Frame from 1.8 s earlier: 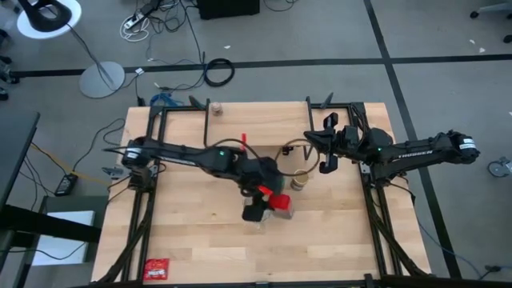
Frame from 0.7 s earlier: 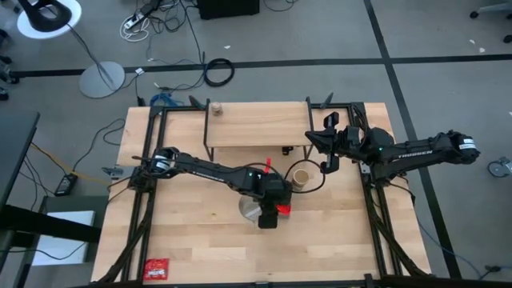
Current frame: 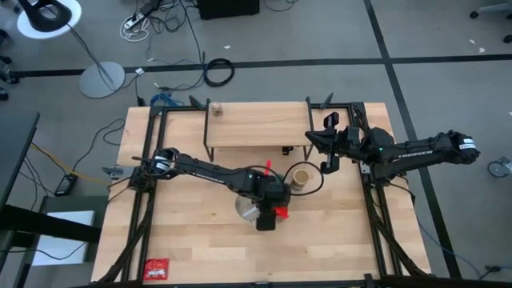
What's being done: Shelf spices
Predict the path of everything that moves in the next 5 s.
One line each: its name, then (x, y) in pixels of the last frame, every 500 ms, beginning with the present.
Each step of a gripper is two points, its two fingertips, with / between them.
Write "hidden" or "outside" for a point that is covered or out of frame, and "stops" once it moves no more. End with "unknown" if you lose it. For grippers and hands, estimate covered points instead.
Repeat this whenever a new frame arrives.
robot's left gripper: (274, 203)/(274, 217) (275, 194)/(275, 212) (264, 173)/(265, 187) (257, 167)/(257, 167) (230, 153)/(230, 153) (254, 190)/(254, 190) (288, 203)/(288, 203) (225, 141)/(225, 141) (186, 129)/(186, 129) (174, 126)/(174, 126) (188, 138)/(188, 138)
robot's right gripper: (306, 133)/(306, 133) (306, 133)/(306, 133) (306, 135)/(306, 135) (307, 141)/(307, 141) (307, 141)/(307, 141) (307, 140)/(307, 140) (307, 140)/(307, 140) (305, 142)/(305, 141) (279, 159)/(279, 152) (274, 183)/(273, 170) (273, 199)/(271, 188)

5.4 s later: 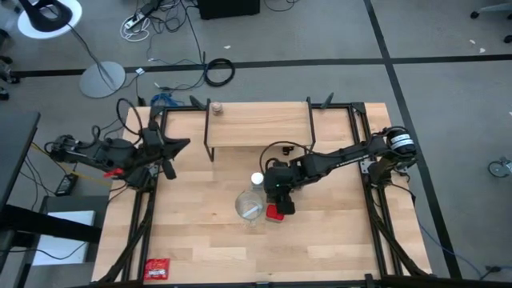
black-lidded spice container: hidden hidden hidden hidden (242, 123) (234, 114) (238, 110) (238, 111) (236, 114) hidden (237, 114)
robot's left gripper: (191, 141)/(191, 141) (196, 148)/(196, 148) (196, 148)/(196, 148) (196, 149)/(196, 149) (196, 149)/(196, 149) (200, 151)/(200, 151) stops
robot's right gripper: (273, 202)/(271, 189) (274, 203)/(274, 191) (270, 200)/(269, 193) (267, 173)/(265, 166) (247, 127)/(246, 120) (238, 115)/(238, 108) (241, 111)/(241, 105) (240, 113)/(240, 106) (237, 116)/(237, 106) (228, 109)/(228, 97) (237, 109)/(237, 109)

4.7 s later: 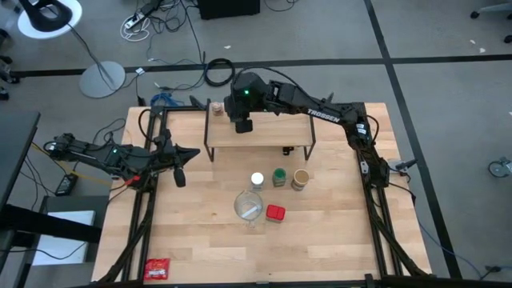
robot's left gripper: (200, 151)/(200, 151) (200, 151)/(200, 152) (200, 151)/(200, 152) (201, 153)/(201, 153) (201, 153)/(201, 153) (201, 152)/(201, 152) (201, 152)/(201, 152) (212, 153)/(212, 153) (218, 147)/(218, 147) stops
robot's right gripper: (227, 107)/(226, 99) (236, 111)/(236, 111) (229, 123)/(229, 123) (233, 105)/(233, 105) (309, 57)/(309, 57) (373, 77)/(373, 77) (359, 105)/(359, 105) (300, 127)/(300, 127) (269, 125)/(269, 125) (246, 120)/(246, 120) (246, 119)/(246, 119)

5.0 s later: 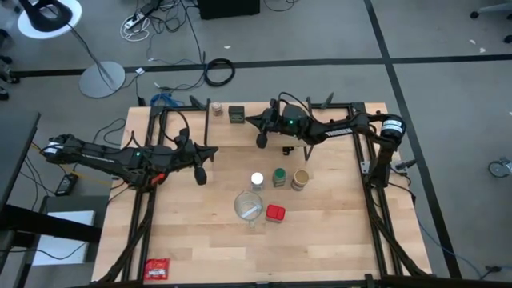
robot's left gripper: (218, 148)/(218, 148) (218, 147)/(218, 147) (227, 136)/(227, 136) (235, 123)/(235, 123) (234, 118)/(234, 118) (235, 115)/(235, 115) (233, 112)/(233, 112) stops
robot's right gripper: (246, 119)/(246, 119) (246, 115)/(246, 115) (246, 112)/(246, 112) (247, 115)/(247, 115) (246, 115)/(246, 115) (243, 114)/(243, 114) (243, 115)/(243, 115) (245, 112)/(245, 112) stops

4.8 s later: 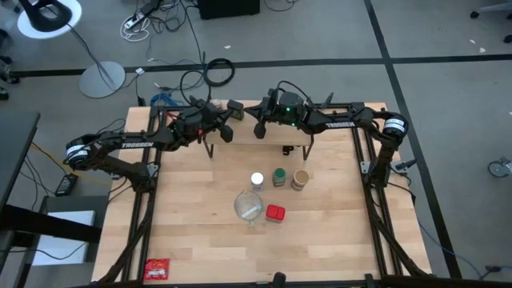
robot's right gripper: (244, 110)/(244, 110) (245, 108)/(245, 108) (235, 101)/(235, 101) (221, 70)/(221, 70) (226, 92)/(226, 92) (248, 111)/(248, 111) (244, 117)/(244, 117) (244, 109)/(244, 109) (243, 109)/(243, 109) (244, 106)/(244, 106) (241, 113)/(241, 113)

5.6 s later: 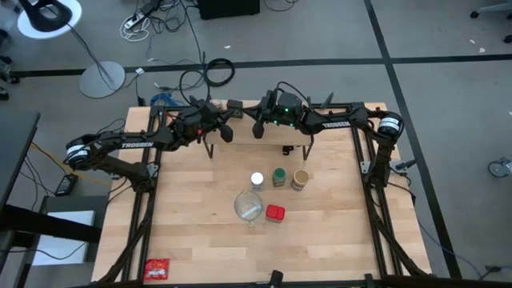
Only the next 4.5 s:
robot's left gripper: (234, 110)/(234, 110) (234, 111)/(234, 111) (235, 112)/(235, 112) (236, 111)/(236, 111) (237, 114)/(237, 114) (233, 114)/(233, 114) (234, 111)/(234, 111) (235, 108)/(235, 108) (233, 106)/(233, 106) (216, 98)/(216, 98)
robot's right gripper: (243, 110)/(243, 110) (242, 108)/(242, 108) (241, 107)/(241, 107) (242, 106)/(242, 106) (242, 106)/(242, 106) (240, 110)/(240, 110) (238, 113)/(238, 113) (236, 113)/(236, 113) (226, 106)/(226, 106) (229, 119)/(229, 119)

